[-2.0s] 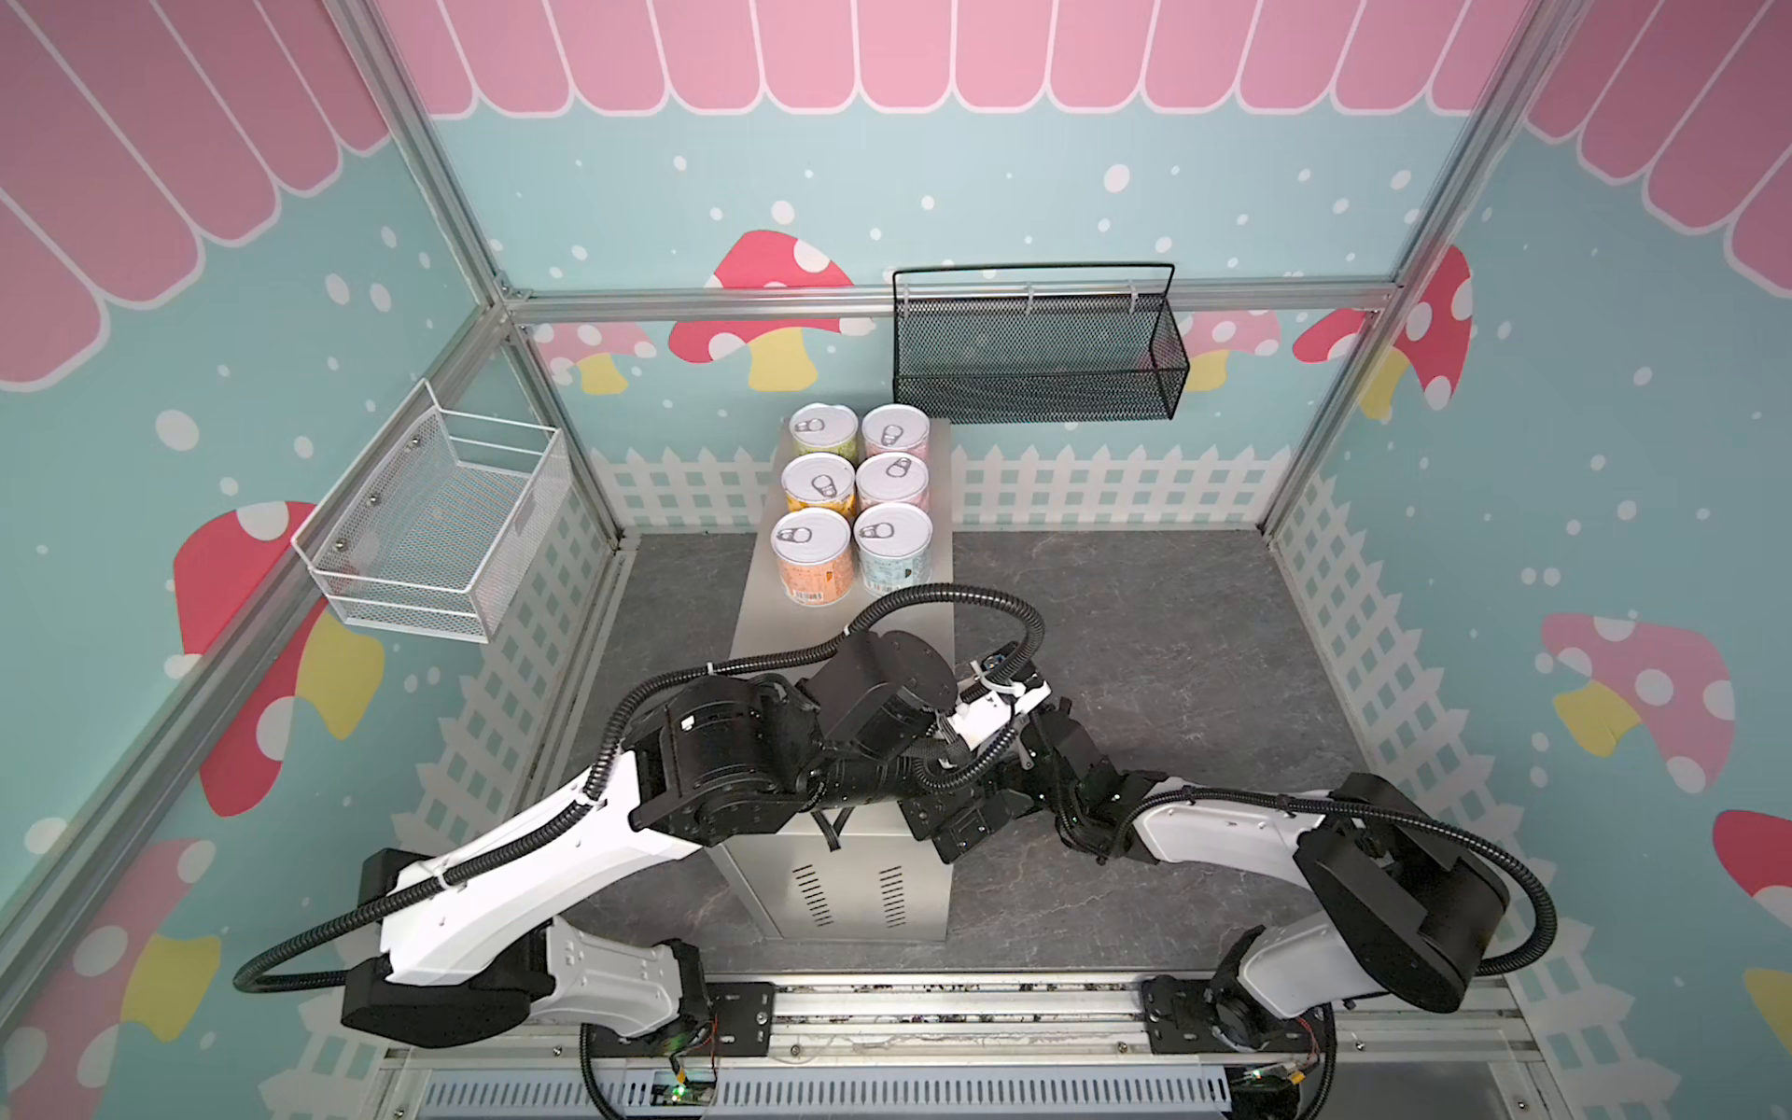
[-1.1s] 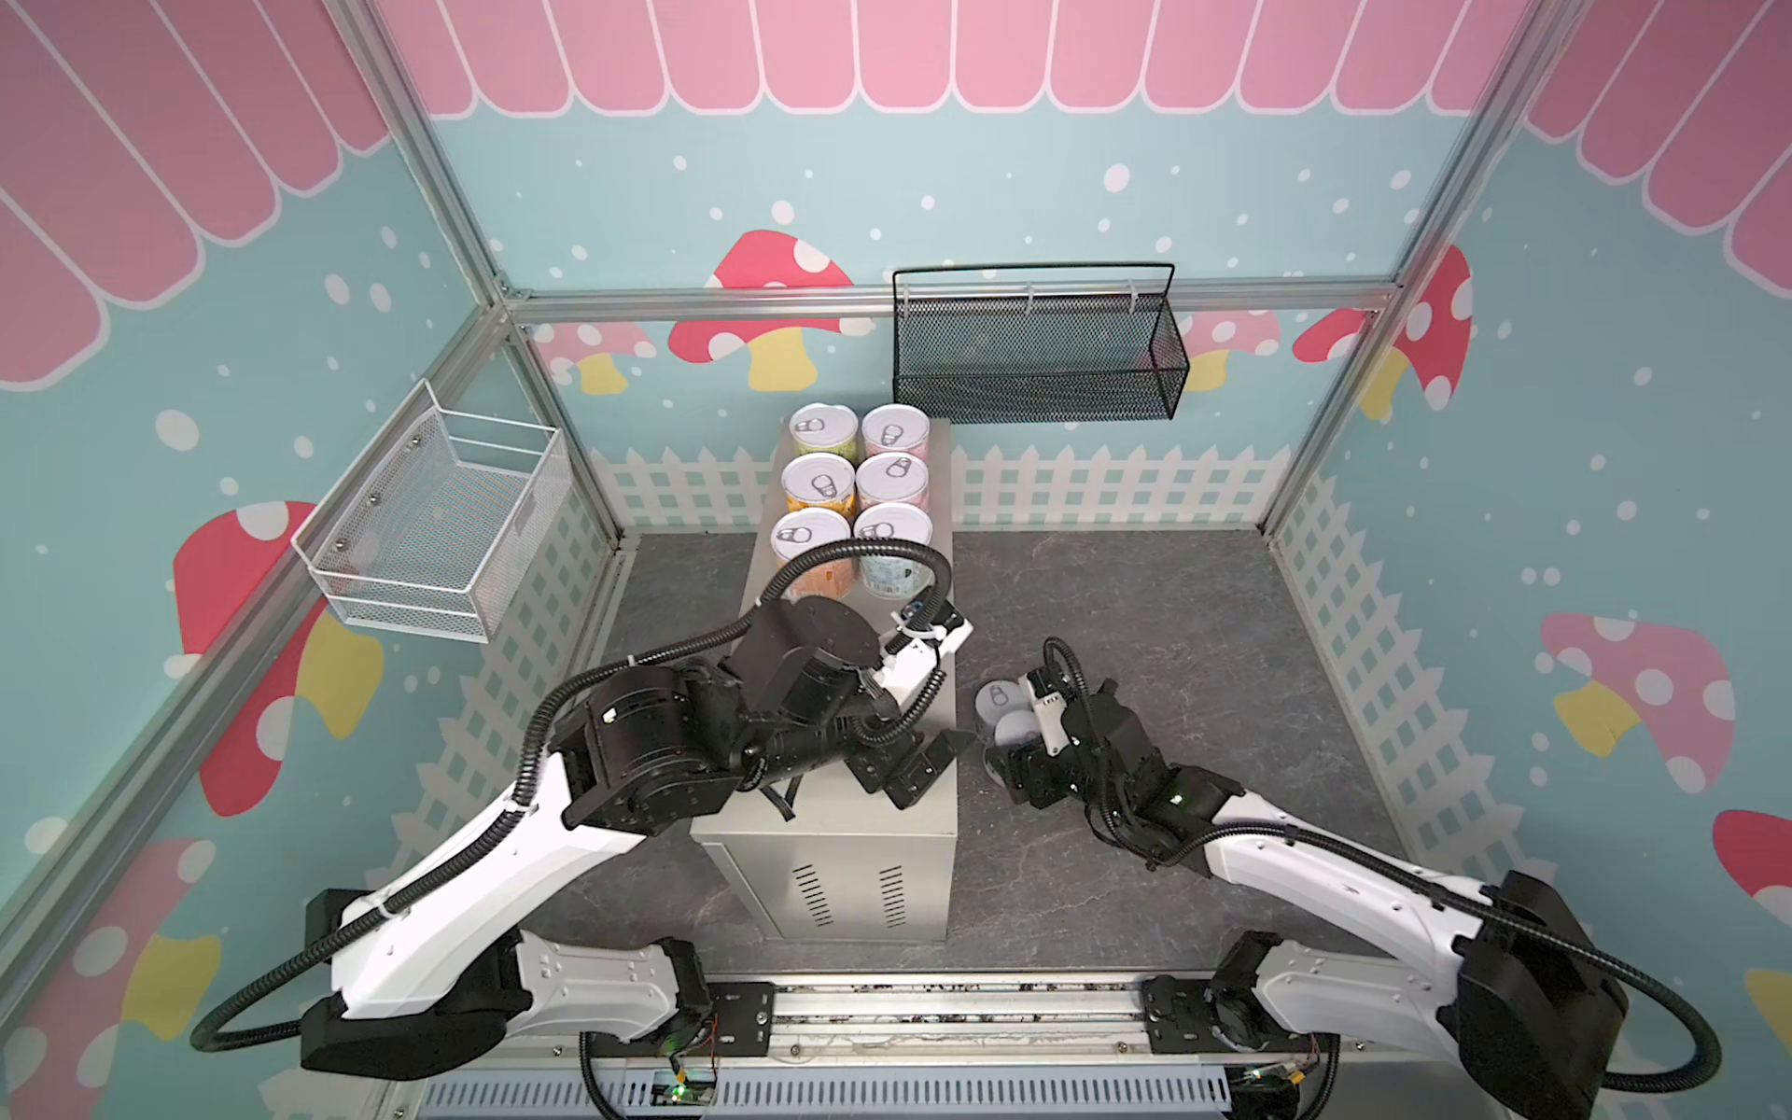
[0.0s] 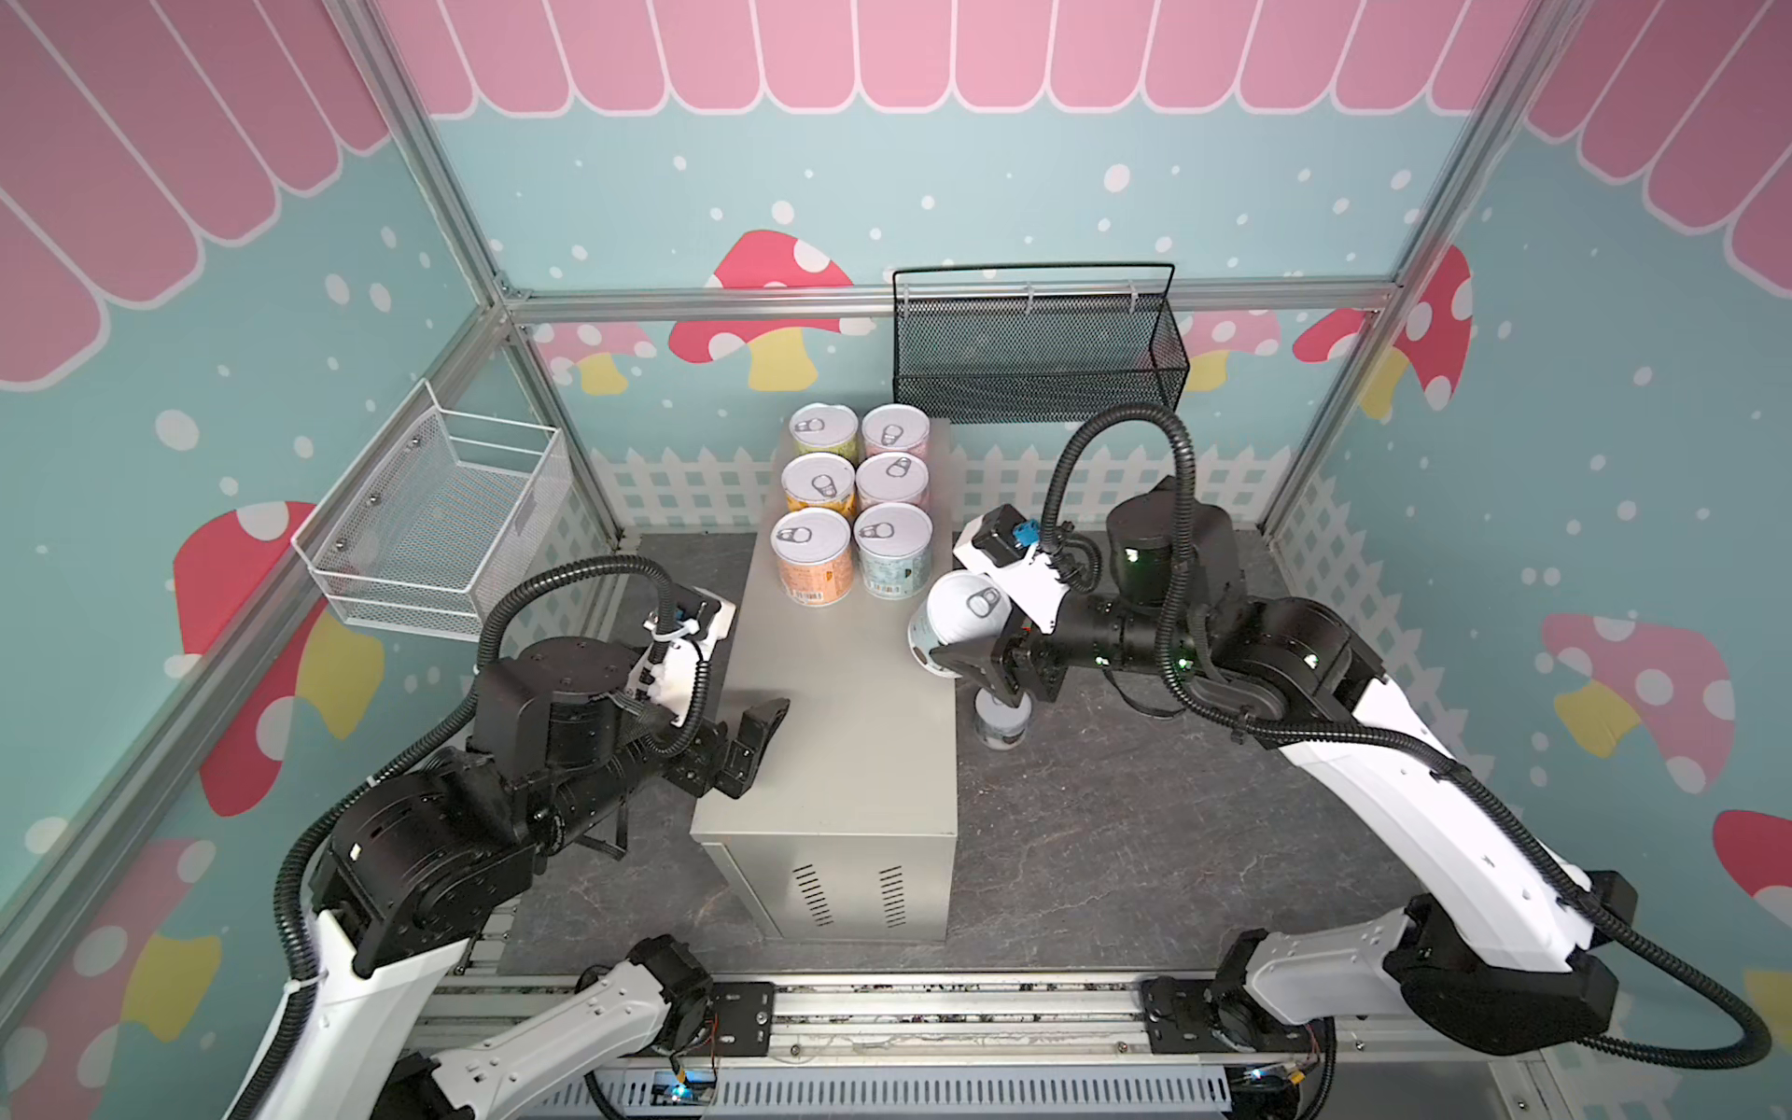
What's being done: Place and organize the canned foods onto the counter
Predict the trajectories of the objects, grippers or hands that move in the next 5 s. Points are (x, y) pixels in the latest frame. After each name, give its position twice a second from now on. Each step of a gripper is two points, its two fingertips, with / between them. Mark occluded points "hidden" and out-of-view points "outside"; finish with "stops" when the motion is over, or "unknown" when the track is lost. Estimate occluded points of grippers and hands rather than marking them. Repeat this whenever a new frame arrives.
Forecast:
white and teal pull-tab can: (960, 622) (871, 661) (822, 664) (820, 664) (820, 664) (817, 660) (801, 643) (799, 634) stops
robot's left gripper: (693, 654)/(784, 705) (701, 659)/(789, 711) (700, 665)/(788, 717) (726, 677)/(807, 734) (778, 655)/(853, 710) (790, 636)/(862, 681) (768, 622)/(839, 659) (781, 618)/(847, 656) stops
robot's right gripper: (931, 651)/(966, 594) (843, 688)/(874, 625) (790, 691)/(829, 623) (816, 691)/(865, 607) (933, 702)/(991, 619) (916, 709)/(975, 629) (897, 704)/(955, 626) (894, 665)/(962, 600) (902, 669)/(970, 606) stops

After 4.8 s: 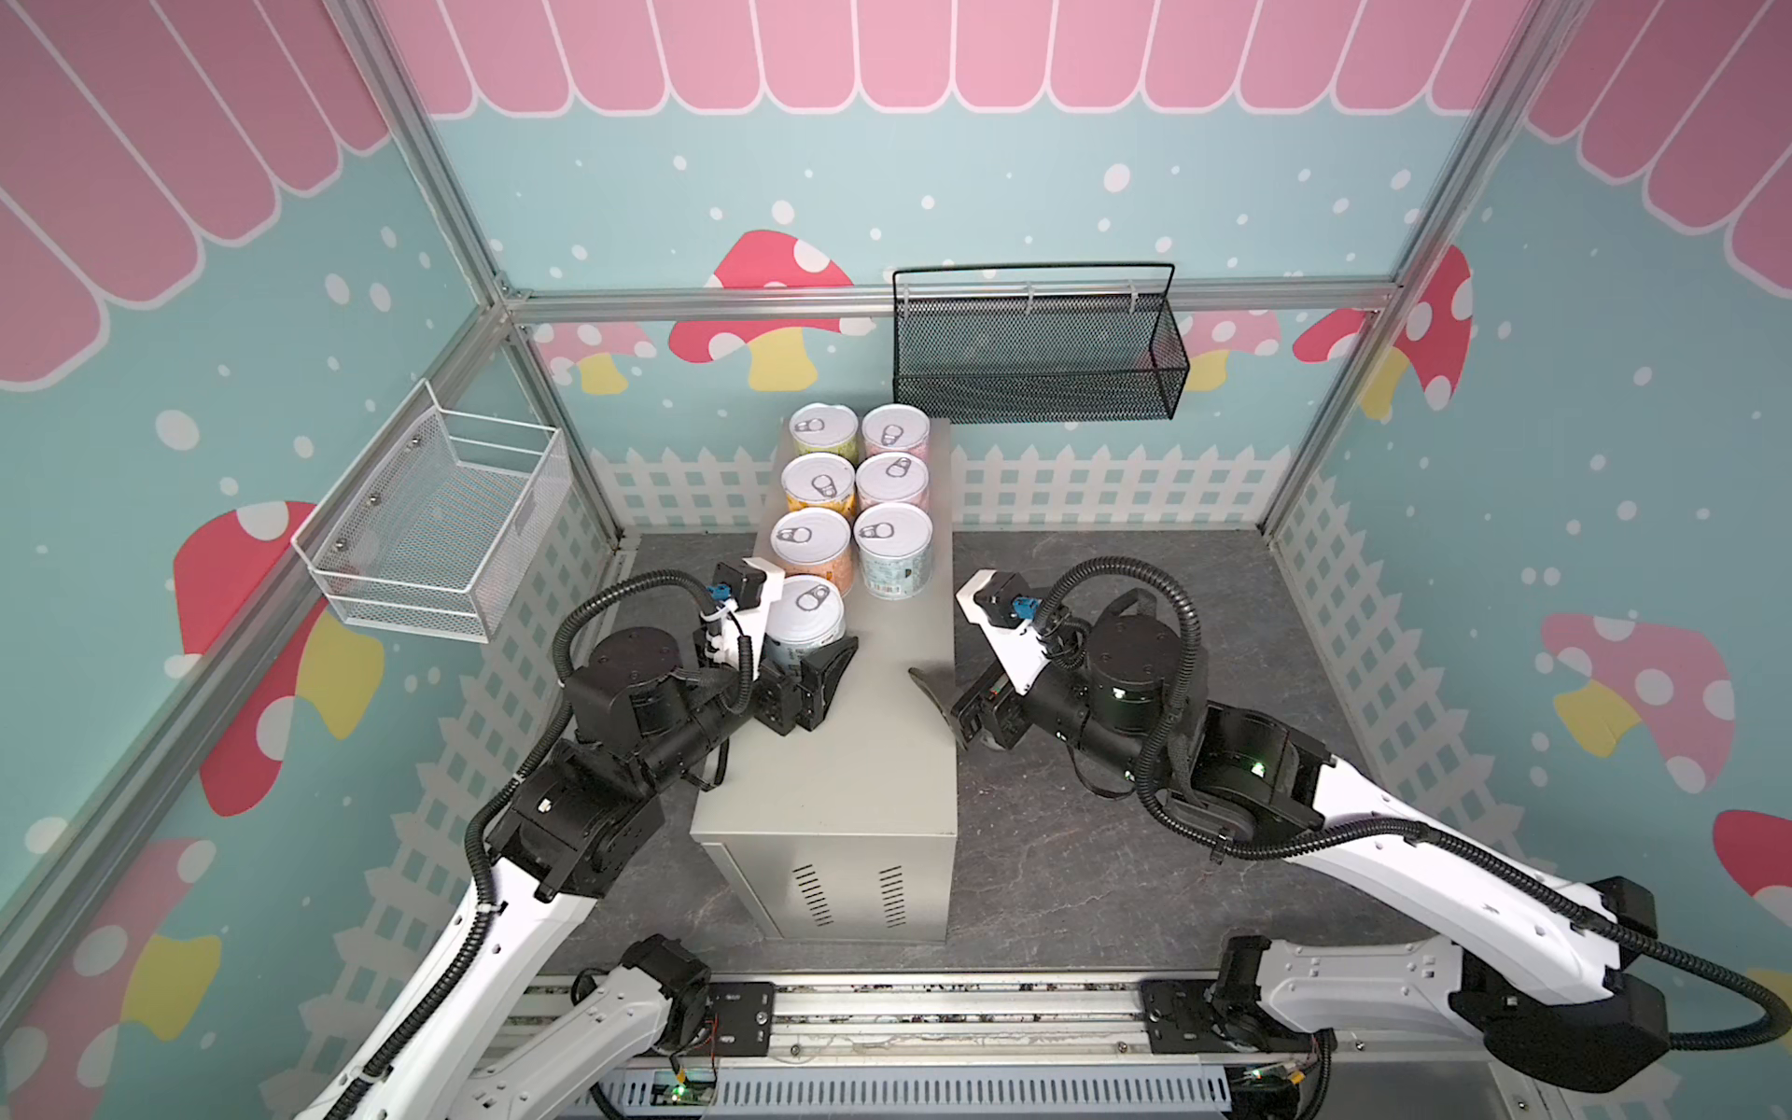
robot's left gripper: (789, 604)/(855, 643) (734, 640)/(815, 683) (692, 655)/(782, 683) (677, 638)/(771, 654) (643, 632)/(743, 642) (692, 617)/(781, 674) (860, 669)/(912, 756) (949, 680)/(1009, 772) (965, 680)/(1029, 772) stops
robot's right gripper: (909, 666)/(977, 604) (905, 651)/(978, 598) (901, 640)/(977, 591) (889, 644)/(963, 596) (885, 643)/(960, 596) (977, 607)/(1064, 585) (1056, 655)/(1136, 649) (1025, 729)/(1087, 719) (980, 719)/(1032, 705) (968, 698)/(1011, 685) (985, 694)/(1026, 682)

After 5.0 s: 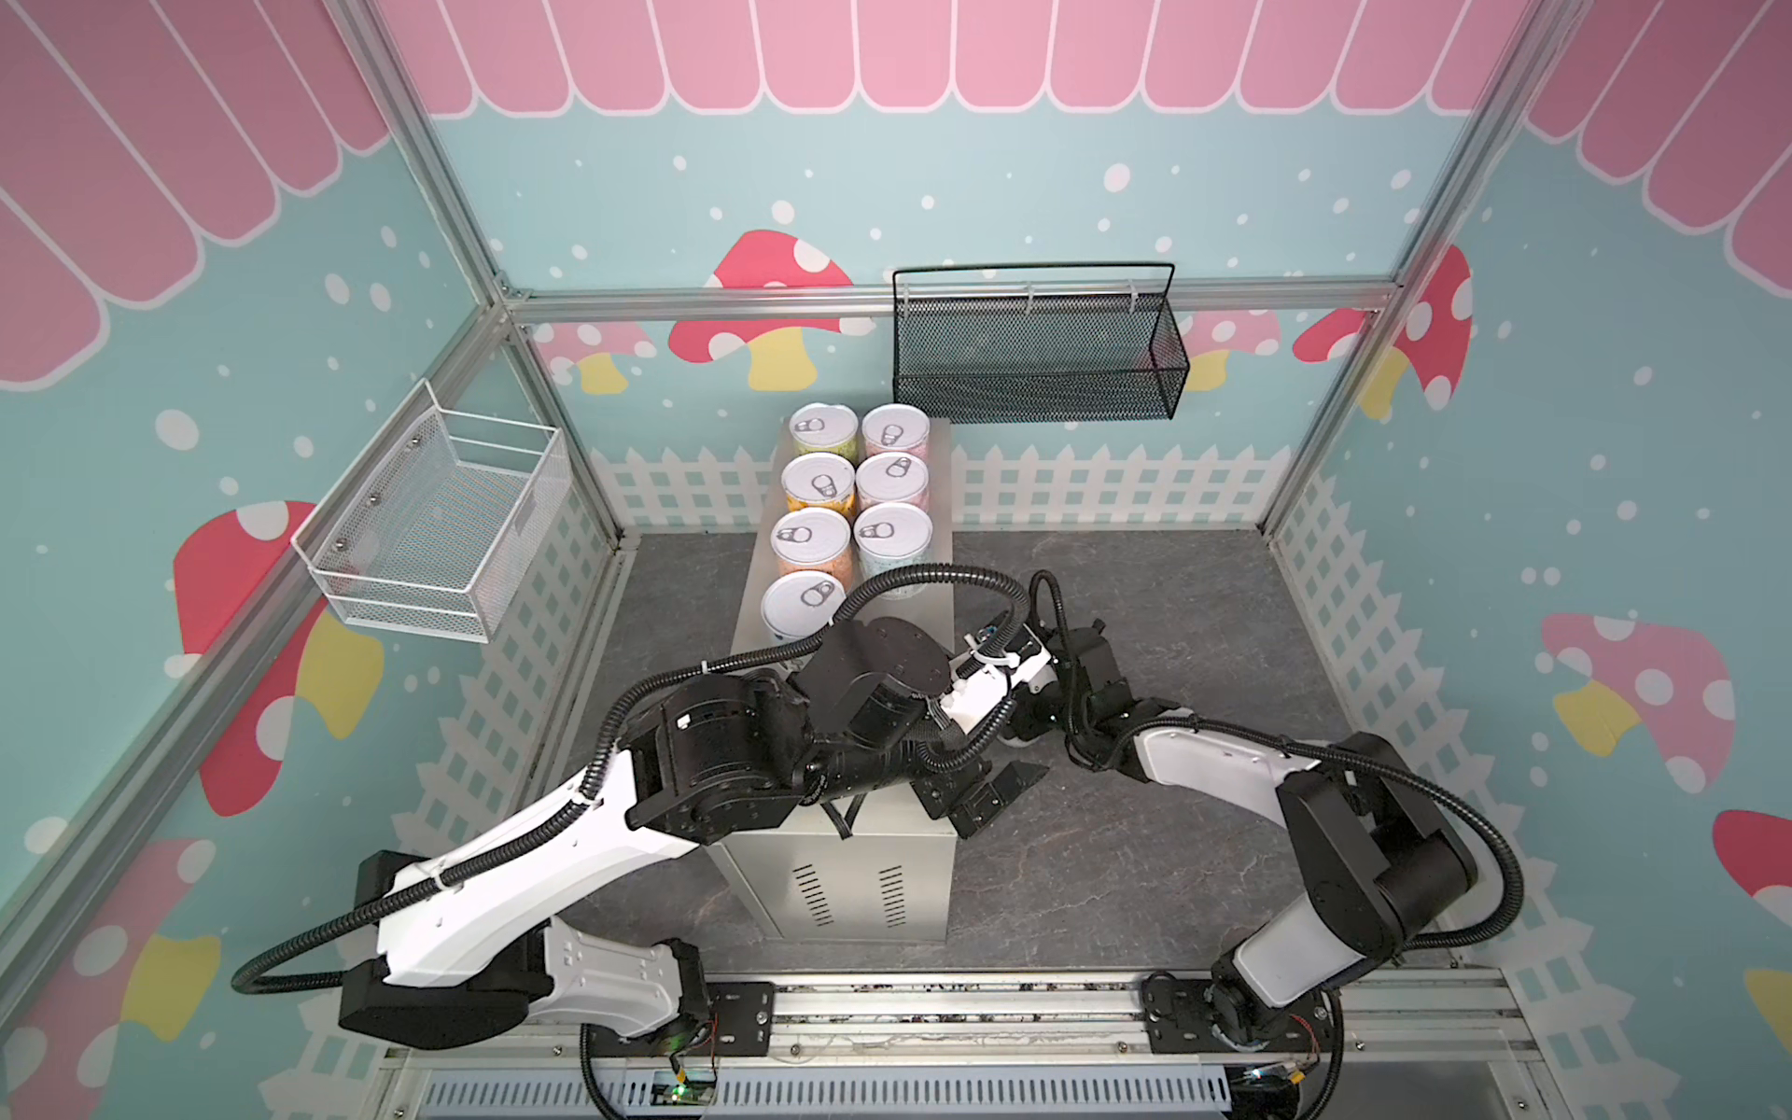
pale blue and brown pull-tab can: hidden (1036, 683) (1050, 627) (969, 633) (907, 644) (905, 640) (907, 636) (907, 636) (907, 627) stops
robot's left gripper: (976, 678)/(1040, 770) (903, 642)/(975, 729) (762, 612)/(848, 684) (699, 637)/(789, 705) (712, 665)/(795, 737) (726, 665)/(807, 738) (746, 662)/(825, 736) stops
robot's right gripper: (985, 694)/(1026, 682) (1003, 667)/(1046, 648) (1006, 623)/(1047, 587) (923, 640)/(958, 588) (858, 648)/(895, 597) (855, 644)/(906, 582) (892, 674)/(943, 611) (878, 661)/(920, 613) (880, 647)/(922, 603) (871, 638)/(914, 596) (868, 636)/(910, 594)

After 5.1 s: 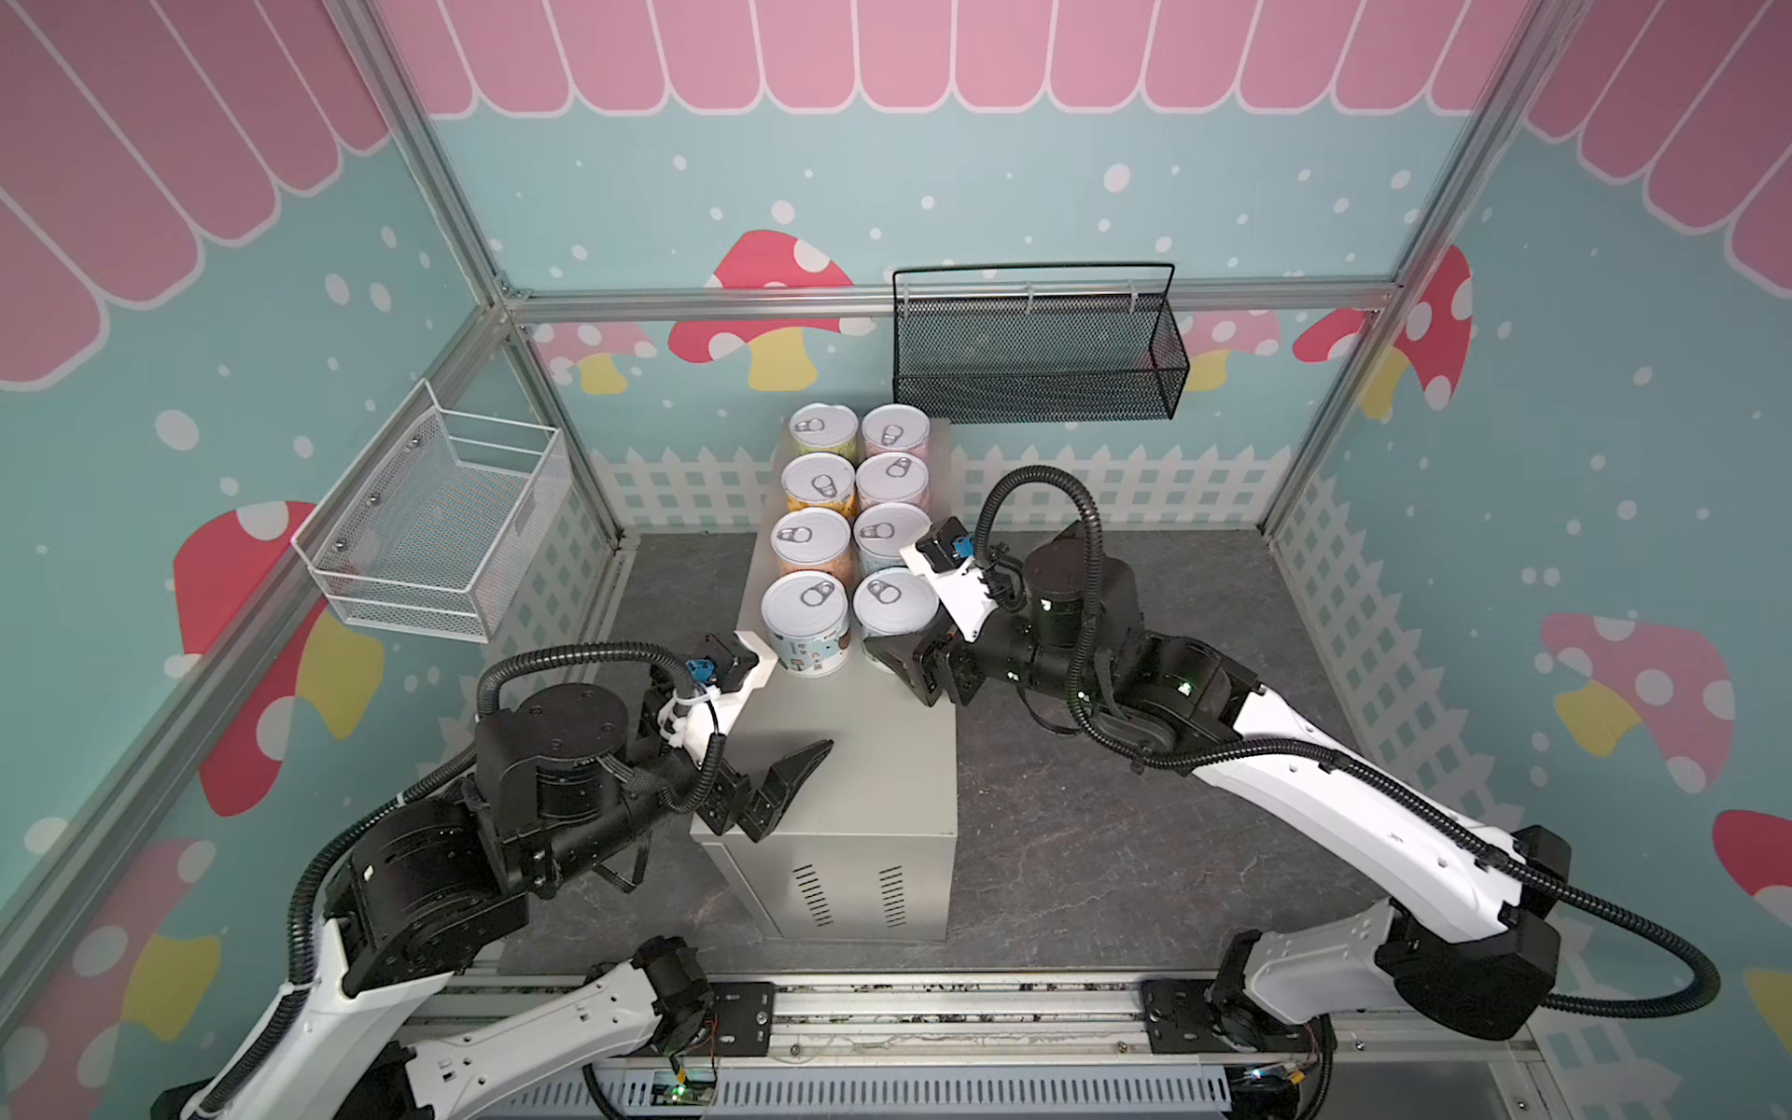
robot's left gripper: (753, 667)/(829, 744) (757, 663)/(833, 741) (758, 663)/(833, 740) (758, 665)/(833, 743) (758, 665)/(833, 743) (758, 665)/(833, 743) (758, 665)/(833, 743) (746, 655)/(826, 728) (592, 602)/(712, 629) (577, 550)/(696, 555) (612, 554)/(706, 542)
robot's right gripper: (866, 638)/(912, 592) (921, 625)/(989, 573) (954, 581)/(1033, 549) (951, 574)/(1026, 541) (940, 583)/(1009, 545) (936, 587)/(1004, 547) (935, 591)/(1001, 551) (959, 575)/(1036, 545) (1004, 569)/(1088, 555) (1030, 606)/(1111, 590) (1036, 615)/(1116, 595)

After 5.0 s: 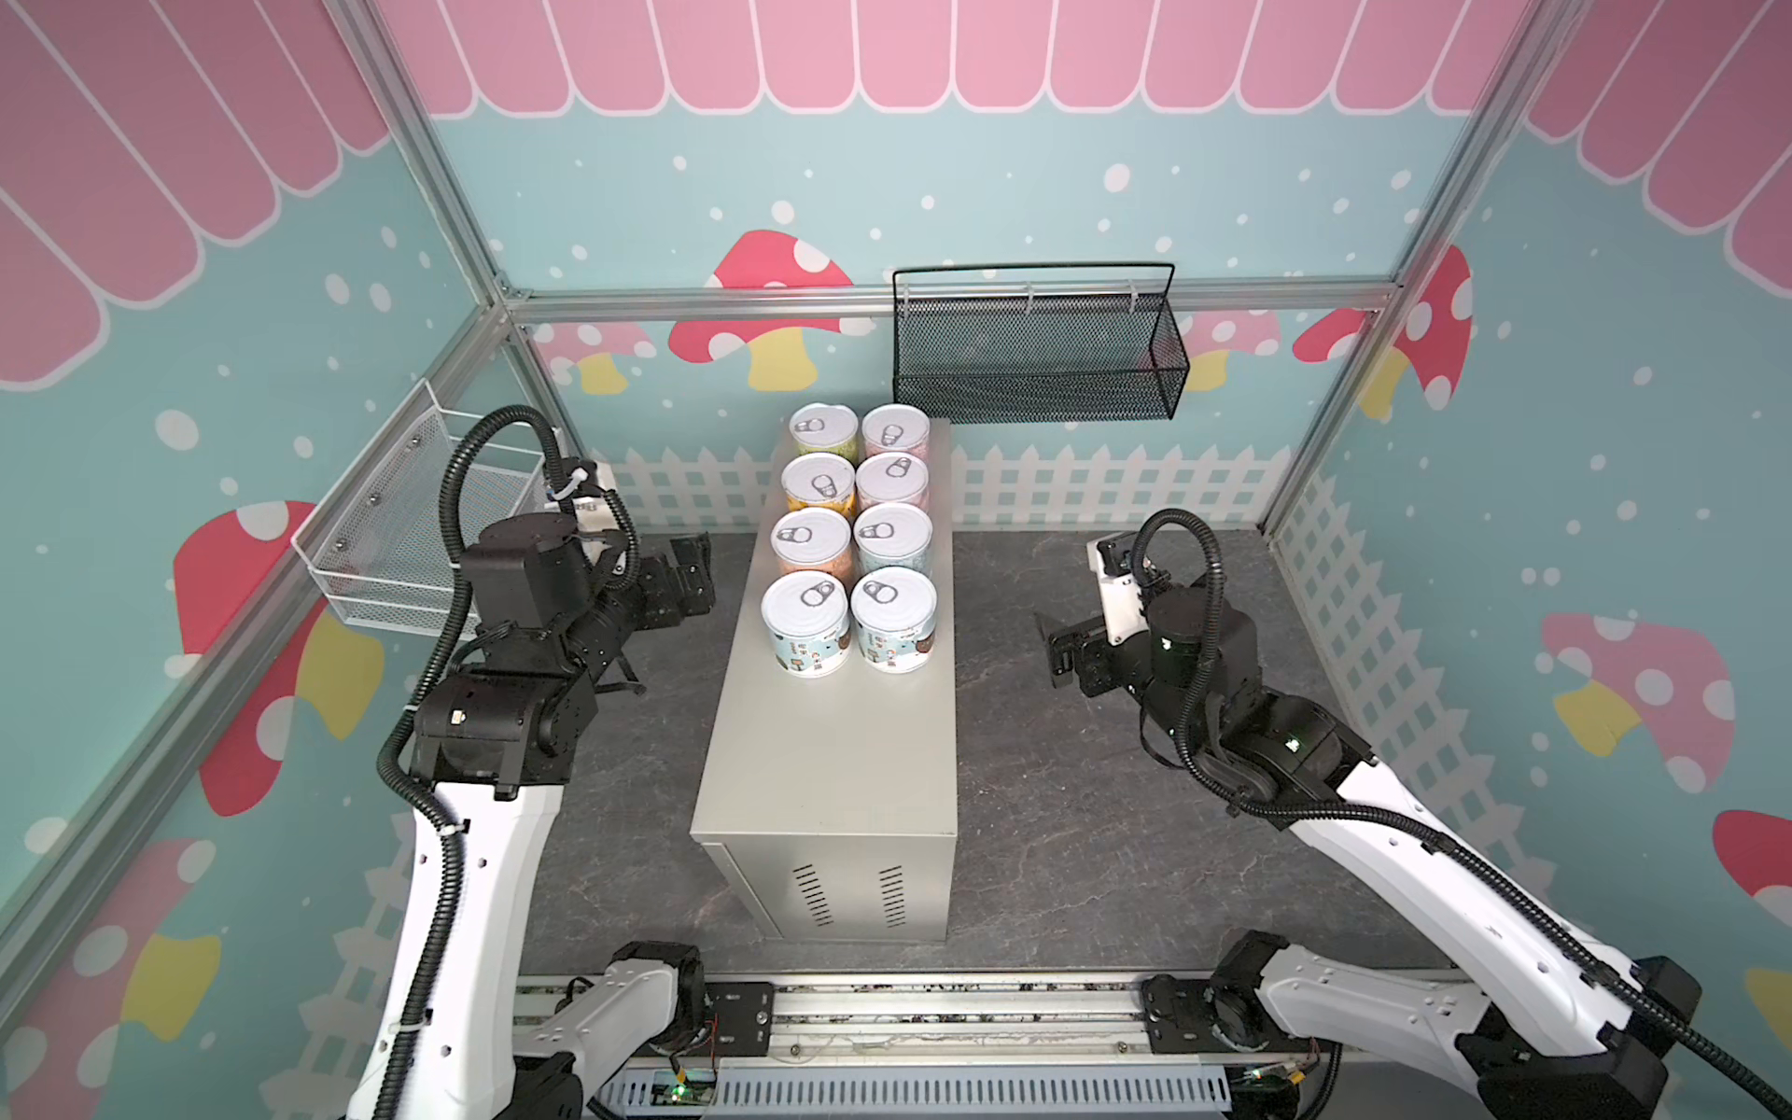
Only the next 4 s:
robot's left gripper: (609, 552)/(704, 540) (620, 590)/(704, 568) (647, 625)/(720, 600) (659, 703)/(727, 678) (680, 689)/(745, 668) (673, 671)/(743, 655) (680, 676)/(751, 665) stops
robot's right gripper: (1036, 615)/(1116, 594) (1032, 616)/(1111, 593) (1023, 613)/(1100, 597) (1090, 658)/(1159, 657) (1124, 671)/(1191, 667) (1149, 667)/(1219, 665) (1158, 677)/(1230, 676) (1170, 671)/(1243, 677) (1152, 675)/(1223, 671)

